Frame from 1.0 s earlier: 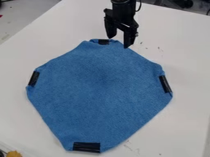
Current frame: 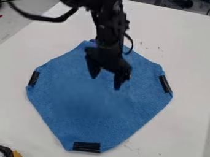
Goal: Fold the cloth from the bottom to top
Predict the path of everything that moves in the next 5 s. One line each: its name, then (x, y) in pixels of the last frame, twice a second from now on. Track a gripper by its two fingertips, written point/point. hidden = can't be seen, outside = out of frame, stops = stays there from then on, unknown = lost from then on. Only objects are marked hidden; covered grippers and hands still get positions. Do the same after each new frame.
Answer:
blue cloth: (97, 93) (97, 93) (97, 93) (97, 93) (97, 92) (98, 90) (99, 86) (101, 82) (103, 80) stops
black gripper: (94, 78)/(117, 90) (85, 121)/(112, 133) (81, 142)/(110, 156) (83, 151)/(107, 156) (87, 149)/(104, 154) (93, 144)/(101, 146) (96, 124)/(101, 126) (98, 99)/(102, 102) (101, 80)/(107, 84) (105, 69)/(115, 76) (108, 57)/(124, 68)

